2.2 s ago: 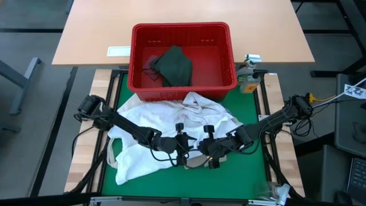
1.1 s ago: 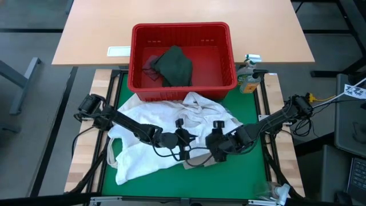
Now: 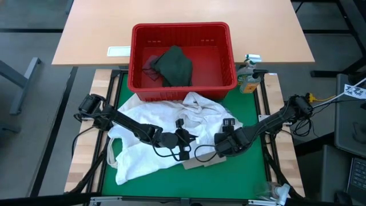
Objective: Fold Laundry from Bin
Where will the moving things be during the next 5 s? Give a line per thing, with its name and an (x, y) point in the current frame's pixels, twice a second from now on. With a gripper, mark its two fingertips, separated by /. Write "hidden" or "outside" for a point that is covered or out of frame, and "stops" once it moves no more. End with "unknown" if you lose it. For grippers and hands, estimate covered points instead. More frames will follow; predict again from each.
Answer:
white shirt: (169, 133) (169, 133) (169, 133) (169, 133) (169, 133) (169, 133) (169, 133) (170, 133) (176, 137) (188, 146) (188, 147)
robot's left gripper: (199, 138)/(199, 138) (199, 138)/(199, 138) (199, 138)/(199, 138) (198, 141)/(198, 141) (196, 145)/(196, 145) (196, 146)/(196, 151) (194, 142)/(195, 149) (183, 149)/(184, 155) (170, 155)/(171, 161) (164, 173)/(164, 176) (166, 178)/(166, 182)
robot's right gripper: (224, 138)/(224, 131) (222, 136)/(222, 129) (222, 133)/(222, 133) (231, 138)/(231, 138) (234, 144)/(234, 143) (234, 144)/(234, 140) (239, 141)/(239, 135) (224, 138)/(224, 132) (220, 148)/(220, 142) (233, 168)/(232, 163) (231, 168)/(229, 162)

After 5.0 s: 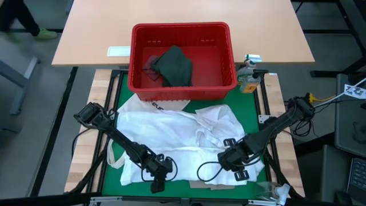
robot's left gripper: (166, 178)/(166, 182) (168, 175)/(168, 182) (168, 171)/(168, 178) (169, 170)/(169, 177) (169, 170)/(169, 176) (170, 168)/(170, 175) (174, 163)/(174, 170) (185, 160)/(185, 166) (186, 141)/(186, 147) (160, 122)/(162, 127) (136, 116)/(139, 122)
robot's right gripper: (231, 168)/(229, 162) (222, 136)/(221, 129) (220, 119)/(218, 113) (218, 115)/(217, 109) (216, 114)/(215, 110) (216, 109)/(216, 108) (210, 101)/(210, 100) (211, 101)/(211, 100) (215, 97)/(215, 97) stops

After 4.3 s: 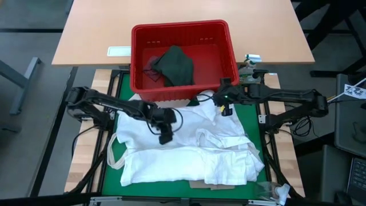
robot's left gripper: (173, 129)/(174, 135) (138, 117)/(141, 123) (121, 119)/(123, 125) (121, 113)/(124, 119) (125, 110)/(128, 116) (133, 108)/(137, 112) (133, 112)/(137, 116) (136, 117)/(137, 118) (143, 114)/(143, 114) (141, 109)/(143, 112) (139, 111)/(143, 116)

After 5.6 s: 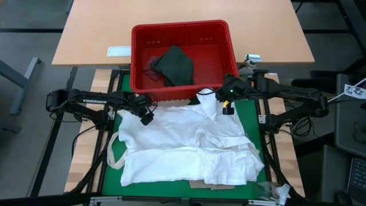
white shirt: (188, 143) (188, 146) (189, 150) (190, 153) (192, 157) stops
robot's left gripper: (146, 113)/(146, 113) (148, 124)/(148, 124) (146, 140)/(146, 140) (146, 150)/(146, 150) (145, 157)/(145, 157) (145, 165)/(145, 165) (144, 163)/(145, 166) (143, 164)/(143, 169) (148, 158)/(148, 162) (142, 165)/(142, 168) (130, 174)/(130, 175)
robot's right gripper: (216, 95)/(216, 95) (222, 112)/(222, 112) (234, 123)/(234, 123) (240, 138)/(240, 137) (242, 159)/(242, 159) (243, 172)/(243, 172) (246, 175)/(246, 174) (245, 177)/(246, 171) (236, 160)/(236, 154) (240, 172)/(240, 166) (251, 178)/(250, 173)

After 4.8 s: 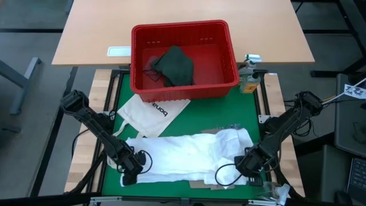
robot's left gripper: (133, 171)/(134, 173) (122, 181)/(122, 182) (149, 181)/(149, 182) (148, 165)/(148, 165) (125, 184)/(125, 184) (142, 192)/(142, 192) (148, 187)/(148, 187) (148, 187)/(148, 187) (148, 187)/(148, 187) (149, 185)/(149, 185) (152, 183)/(152, 183)
robot's right gripper: (250, 177)/(249, 171) (250, 182)/(249, 177) (239, 179)/(237, 173) (226, 167)/(226, 160) (231, 169)/(230, 163) (229, 160)/(229, 155) (227, 158)/(227, 153) (229, 162)/(230, 156) (230, 164)/(230, 159) (230, 166)/(230, 161) (231, 164)/(231, 164)

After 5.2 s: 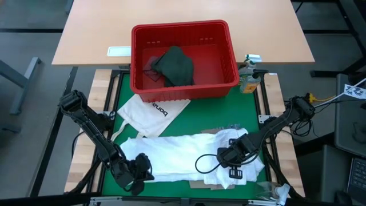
robot's left gripper: (154, 179)/(154, 180) (160, 172)/(160, 172) (167, 160)/(167, 160) (181, 153)/(181, 157) (203, 147)/(203, 154) (219, 150)/(219, 156) (220, 148)/(221, 153) (222, 149)/(223, 154) (221, 149)/(222, 155) (222, 151)/(223, 156) (221, 159)/(221, 159)
robot's right gripper: (231, 164)/(231, 164) (229, 163)/(229, 163) (235, 148)/(235, 148) (239, 140)/(239, 140) (239, 140)/(239, 140) (239, 141)/(239, 141) (239, 141)/(239, 141) (235, 140)/(235, 140) (234, 138)/(234, 138) (230, 136)/(230, 136) (230, 136)/(230, 136)

